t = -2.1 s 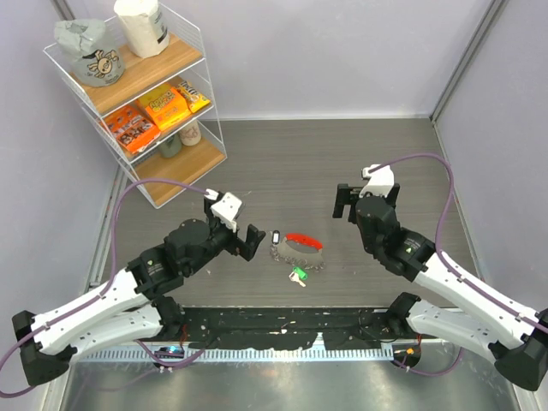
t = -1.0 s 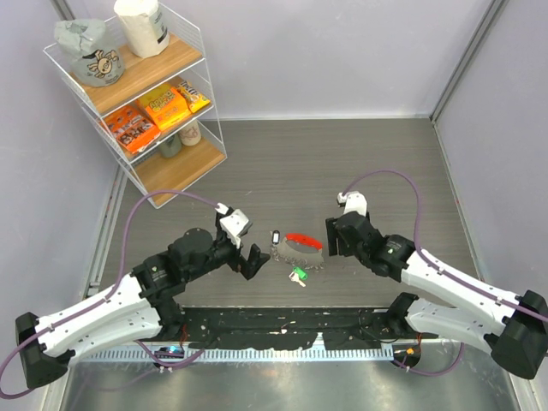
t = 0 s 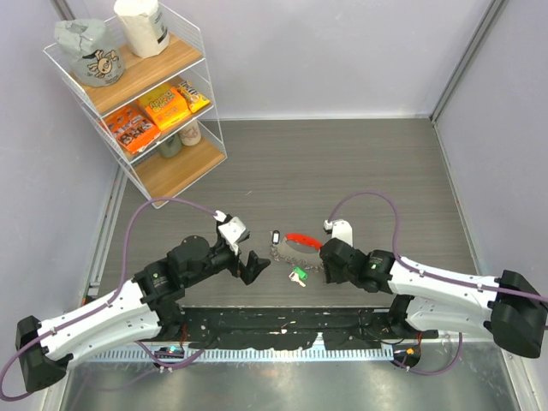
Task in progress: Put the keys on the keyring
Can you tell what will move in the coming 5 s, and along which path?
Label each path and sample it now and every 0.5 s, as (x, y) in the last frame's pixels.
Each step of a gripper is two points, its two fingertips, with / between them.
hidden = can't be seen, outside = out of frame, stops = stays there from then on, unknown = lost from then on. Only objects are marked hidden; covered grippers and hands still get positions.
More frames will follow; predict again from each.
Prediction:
metal keyring holder with red handle: (298, 251) (298, 251) (298, 251) (297, 251) (295, 250) (294, 250) (293, 250) (294, 250) (299, 251) (300, 253) (303, 269)
robot's left gripper: (249, 236)/(269, 259) (249, 236)/(269, 260) (249, 236)/(269, 260) (249, 236)/(269, 260) (249, 236)/(269, 260) (249, 237)/(269, 260) (249, 237)/(269, 260) (250, 237)/(269, 261) (251, 238)/(270, 263) (261, 244)/(275, 272) (273, 253)/(279, 287)
robot's right gripper: (327, 272)/(339, 268) (326, 275)/(340, 270) (323, 268)/(337, 263) (323, 263)/(332, 259) (324, 260)/(327, 259) (319, 260)/(330, 256) (317, 260)/(323, 258) (318, 260)/(321, 259) (323, 259)/(324, 259) (319, 249)/(319, 249) (309, 253)/(309, 252)

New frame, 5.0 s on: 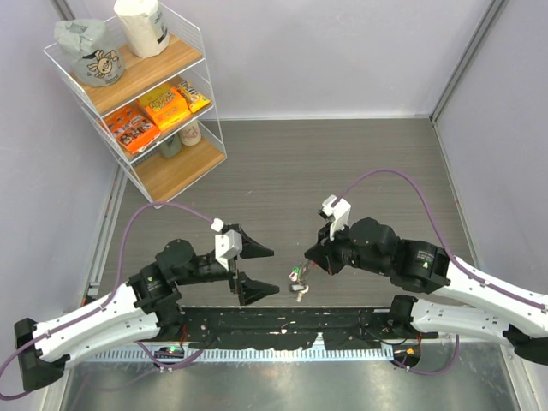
metal keyring holder with red handle: (303, 271) (294, 274) (287, 271) (282, 270) (281, 270) (272, 270) (277, 274) (272, 272) (267, 269) stops
robot's left gripper: (274, 254)/(279, 287) (284, 255)/(287, 291) (283, 244)/(292, 278) (285, 247)/(291, 267) (289, 253)/(291, 261) (288, 255)/(290, 263) (289, 265)/(290, 273) (285, 257)/(287, 265) (282, 254)/(284, 262) stops
robot's right gripper: (307, 254)/(308, 253) (286, 255)/(287, 254) (280, 251)/(280, 250) (277, 254)/(278, 253) (276, 252)/(276, 251) (279, 251)/(287, 244) (287, 257)/(295, 247) (276, 264)/(284, 255) (271, 259)/(277, 253) (269, 256)/(274, 252) (267, 254)/(272, 250)

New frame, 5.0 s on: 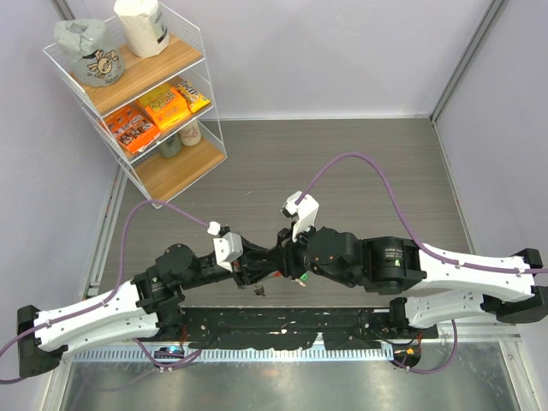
metal keyring holder with red handle: (268, 271) (278, 271) (288, 271) (280, 279) (274, 285) (275, 285) (277, 286) (278, 284) (279, 281) (276, 280) (273, 282)
robot's left gripper: (280, 255)/(283, 263) (279, 254)/(281, 262) (268, 258)/(269, 283) (275, 264)/(276, 282) (277, 268)/(277, 278) (277, 273)/(277, 275) (278, 276)/(278, 276) (278, 275)/(278, 275) (275, 272)/(275, 272) (271, 271)/(271, 271) (269, 271)/(269, 271)
robot's right gripper: (267, 254)/(272, 250) (269, 253)/(270, 252) (284, 258)/(285, 258) (284, 270)/(285, 269) (277, 273)/(277, 272) (274, 272)/(274, 271) (275, 274)/(275, 273) (277, 278)/(281, 262) (283, 286)/(286, 270) (276, 286)/(278, 271) (274, 282)/(275, 270)

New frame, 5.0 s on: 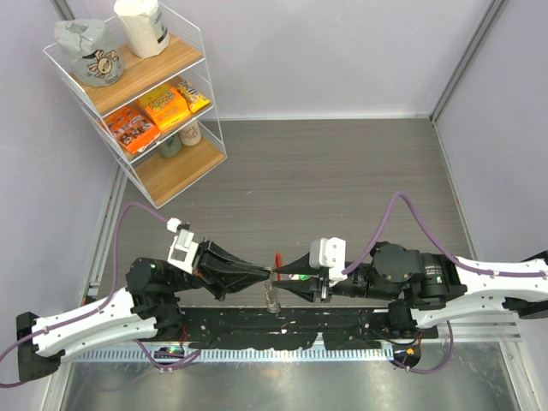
metal keyring holder with red handle: (273, 283) (272, 282) (271, 283) (273, 284) (273, 285) (276, 295) (276, 303) (272, 300) (276, 302) (277, 305) (263, 297)
robot's left gripper: (269, 271)/(269, 271) (268, 272)/(268, 272) (267, 272)/(267, 272) (267, 273)/(266, 273) (263, 265)/(260, 287) (273, 273)/(270, 293) (272, 278)/(270, 293) (270, 288)/(270, 288) (267, 289)/(267, 289) (265, 285)/(265, 285) (259, 277)/(259, 277)
robot's right gripper: (274, 282)/(275, 270) (271, 280)/(273, 269) (270, 276)/(271, 271) (270, 275)/(270, 274) (276, 277)/(276, 276) (276, 288)/(276, 287) (275, 290)/(275, 289) (274, 289)/(274, 288) (281, 293)/(283, 276) (275, 290)/(276, 272) (268, 297)/(269, 279)

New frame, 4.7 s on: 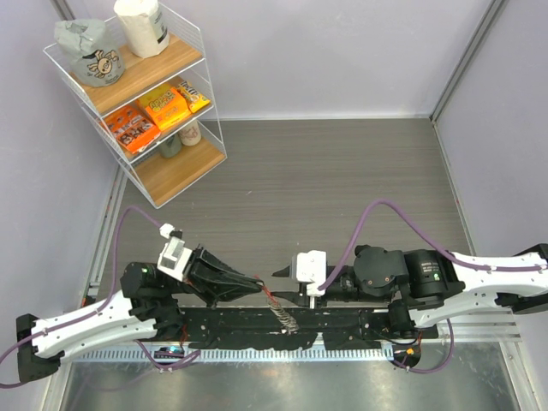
metal keyring holder with red handle: (277, 306) (255, 292) (265, 290) (268, 292) (267, 295) (264, 293) (260, 293) (262, 296) (264, 296) stops
robot's left gripper: (262, 284)/(262, 284) (259, 271)/(259, 271) (260, 270)/(260, 270) (265, 280)/(265, 280) (261, 283)/(261, 283) (260, 284)/(260, 284) (260, 283)/(260, 283) (260, 285)/(260, 285) (259, 285)/(259, 285) (262, 287)/(262, 287) (263, 287)/(263, 287)
robot's right gripper: (273, 292)/(274, 275) (264, 302)/(264, 283) (268, 290)/(270, 272) (275, 281)/(277, 267) (268, 289)/(269, 277) (265, 292)/(266, 279) (265, 290)/(265, 279) (265, 288)/(266, 277) (265, 288)/(266, 277) (266, 284)/(267, 273) (261, 289)/(261, 278)

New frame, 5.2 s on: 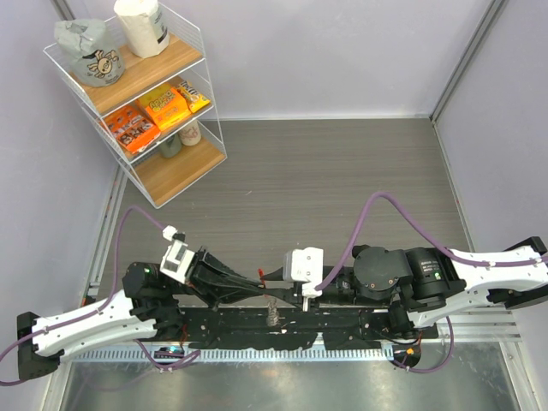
metal keyring holder with red handle: (268, 298) (268, 298) (266, 298) (267, 297) (268, 305) (266, 298) (270, 276) (271, 270) (272, 273) (274, 275) (276, 282)
robot's left gripper: (264, 287)/(264, 287) (262, 288)/(262, 288) (261, 288)/(261, 288) (261, 288)/(261, 288) (260, 288)/(260, 288) (263, 280)/(259, 292) (259, 270)/(255, 286) (266, 271)/(264, 279) stops
robot's right gripper: (261, 289)/(262, 278) (268, 287)/(269, 276) (267, 290)/(268, 278) (263, 293)/(264, 282) (262, 288)/(262, 286) (270, 286)/(270, 285) (276, 270)/(277, 269) (279, 264)/(279, 263) (269, 267)/(269, 266) (271, 268)/(271, 267) (272, 271)/(272, 270)

